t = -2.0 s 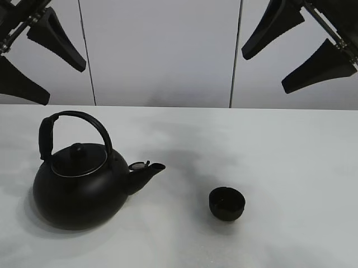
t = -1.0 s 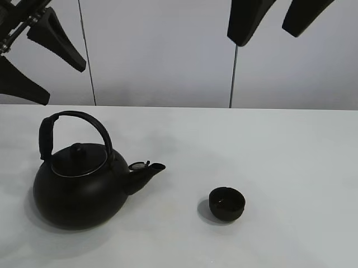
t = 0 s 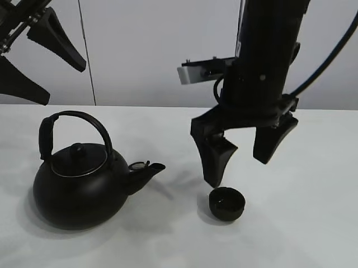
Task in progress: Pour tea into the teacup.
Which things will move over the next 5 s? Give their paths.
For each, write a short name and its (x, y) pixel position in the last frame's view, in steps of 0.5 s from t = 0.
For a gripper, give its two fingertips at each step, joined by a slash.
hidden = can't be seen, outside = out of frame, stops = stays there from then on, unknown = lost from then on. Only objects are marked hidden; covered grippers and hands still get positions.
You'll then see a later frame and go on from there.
small black teacup: (227, 204) (227, 204) (227, 204) (231, 203) (223, 181) (201, 165) (183, 185) (187, 186) (187, 195) (185, 198) (184, 199)
right gripper: (214, 185)/(262, 161) (208, 209)/(257, 185) (210, 218)/(260, 194) (217, 216)/(252, 200) (208, 192)/(240, 181) (185, 174)/(218, 167) (168, 196)/(201, 186) (172, 197)/(205, 186) (172, 207)/(205, 195) (170, 210)/(203, 198) (168, 211)/(204, 198)

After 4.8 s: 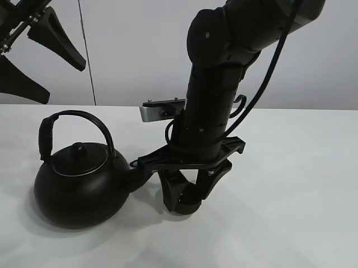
right gripper: (170, 210)/(202, 198) (166, 213)/(206, 197) (169, 170)/(209, 157) (262, 94)/(296, 82) outside outside outside outside outside outside outside

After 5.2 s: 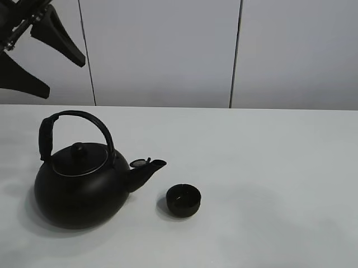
left gripper: (83, 64)/(47, 95) (78, 51)/(44, 80) (78, 43)/(45, 69) (78, 39)/(45, 62) outside (12, 30)/(0, 45) (41, 112)/(11, 120) (66, 139)/(45, 156) (74, 141)/(59, 160) (73, 129)/(64, 147) (69, 127)/(68, 153)

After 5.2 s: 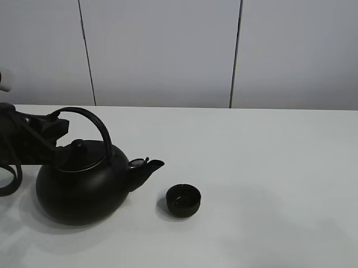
black teapot: (88, 174) (97, 162) (106, 150) (107, 141) (99, 140) (99, 149) (102, 156) (104, 162) (100, 164) (97, 161) (96, 160)
left gripper: (68, 127)/(69, 155) (78, 113)/(79, 138) (88, 99)/(89, 122) (89, 90)/(94, 111) (82, 91)/(91, 111) (84, 98)/(91, 120) (90, 103)/(94, 131) (94, 109)/(96, 141) (94, 111)/(95, 147) (93, 108)/(92, 148) (95, 106)/(91, 148)

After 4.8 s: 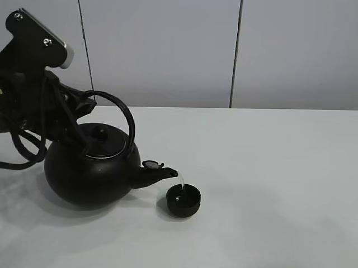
black teapot: (97, 159) (95, 160) (90, 154) (84, 148) (79, 142) (67, 158) (54, 173) (49, 181) stops
left gripper: (95, 106)/(91, 147) (94, 107)/(91, 149) (78, 105)/(80, 138) (63, 102)/(69, 127) (47, 99)/(58, 116) (37, 113)/(46, 135) (27, 127)/(33, 154) (25, 134)/(28, 165) (31, 135)/(31, 166) outside outside

